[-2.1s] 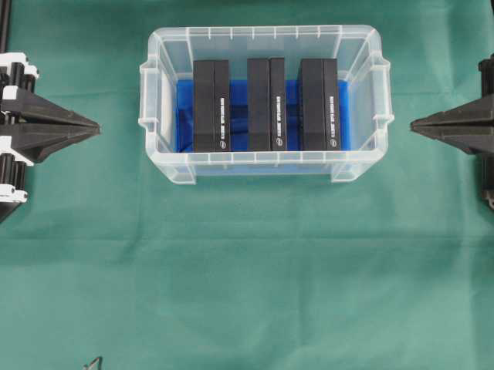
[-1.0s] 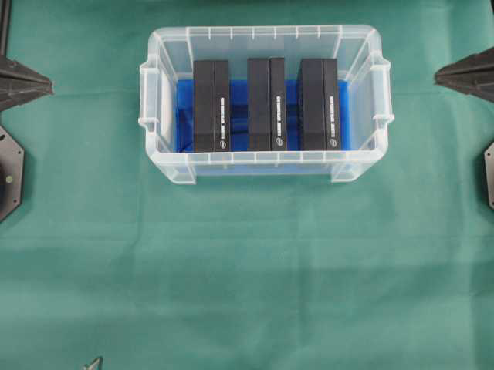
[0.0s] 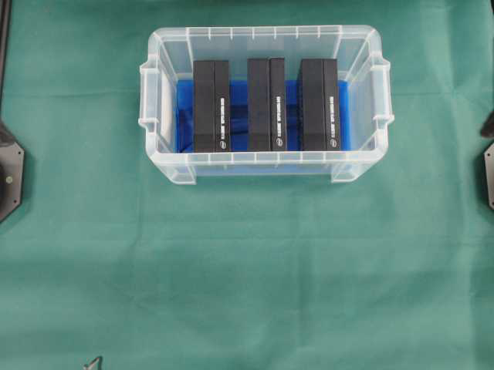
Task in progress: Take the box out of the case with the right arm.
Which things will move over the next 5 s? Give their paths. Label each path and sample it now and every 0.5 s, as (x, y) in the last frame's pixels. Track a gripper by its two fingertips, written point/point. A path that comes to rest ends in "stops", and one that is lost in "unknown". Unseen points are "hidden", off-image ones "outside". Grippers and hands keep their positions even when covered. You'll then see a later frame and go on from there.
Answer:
robot's left gripper: (7, 144)/(7, 150) outside stops
robot's right gripper: (485, 139)/(486, 137) outside outside outside outside (492, 69)/outside (462, 66)/outside (461, 66)/outside (446, 65)/outside (333, 63)/(395, 61) (243, 65)/(305, 62)

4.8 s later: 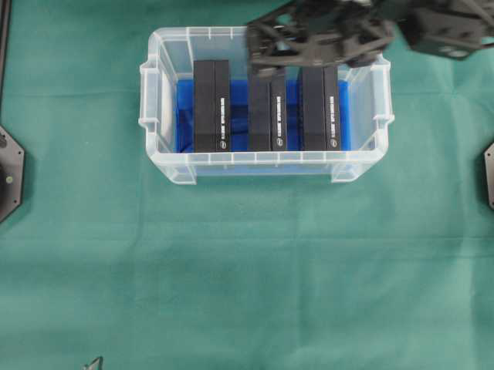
robot's right gripper: (268, 66)/(330, 63) (237, 64)/(299, 61) (238, 65)/(300, 62) (238, 66)/(300, 62) (238, 65)/(300, 62) (237, 69)/(297, 65) (239, 80)/(297, 75) (239, 90)/(292, 87) (239, 100)/(290, 98) (243, 110)/(294, 109) (248, 111)/(284, 111)

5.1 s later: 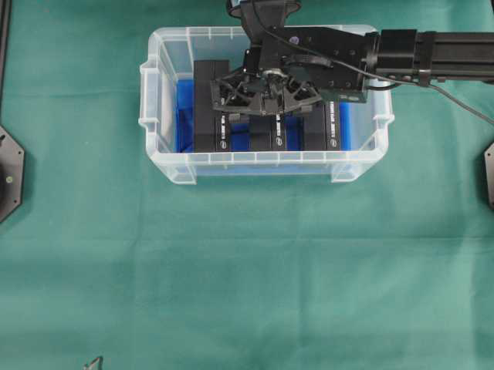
black box with white lettering: (266, 106) (269, 99) (273, 83) (275, 75) (276, 73) (276, 73) (276, 73) (276, 76) (277, 99) (281, 158) (285, 217)
robot's right gripper: (248, 110)/(284, 110) (251, 102)/(288, 103) (251, 72)/(294, 73) (252, 57)/(298, 59) (252, 57)/(298, 59) (252, 57)/(298, 58) (252, 58)/(298, 59) (252, 57)/(298, 59) (249, 74)/(296, 75) (249, 156)/(297, 155) (258, 230)/(308, 230)

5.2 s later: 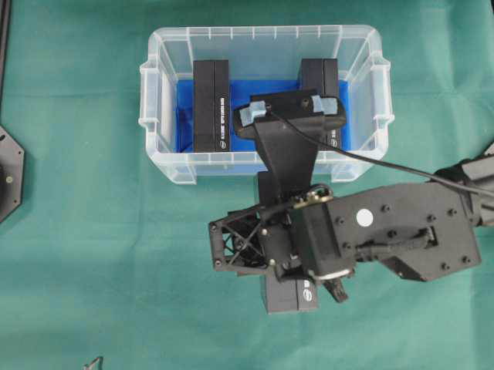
black box with white lettering: (286, 242) (279, 246) (282, 255) (282, 256) (279, 256) (278, 256) stops
robot's right gripper: (259, 232)/(309, 231) (253, 237)/(301, 236) (255, 251)/(296, 251) (264, 252)/(302, 252) (260, 250)/(298, 251) (252, 250)/(304, 252) (256, 249)/(307, 251) (263, 231)/(322, 234) (269, 228)/(327, 229) (352, 227)/(413, 228) (420, 223)/(480, 225)

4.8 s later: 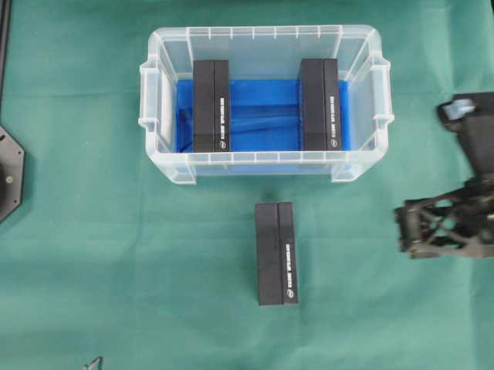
robot's right gripper: (407, 226)/(467, 228) (419, 220)/(478, 220) (426, 136)/(485, 135) (438, 82)/outside (438, 82)/outside (404, 78)/(462, 77) (279, 69)/(337, 65) (190, 76)/(246, 71) (176, 83)/(234, 78) (172, 90)/(230, 85) (172, 86)/(231, 83)

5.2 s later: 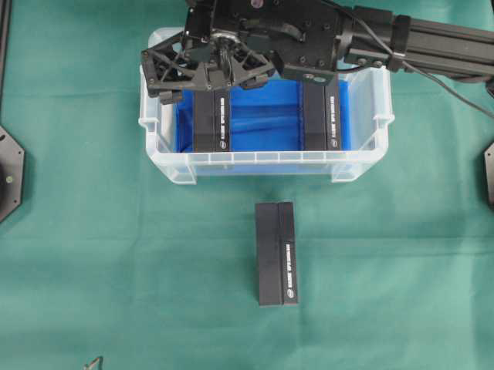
robot's right gripper: (172, 86)/(231, 82) (172, 86)/(231, 83) (172, 86)/(231, 83) (173, 86)/(231, 83) (178, 90)/(235, 86) (185, 100)/(239, 96) (183, 104)/(235, 101) (183, 108)/(234, 105) (189, 108)/(229, 107) (189, 108)/(229, 108) (200, 105)/(238, 104)

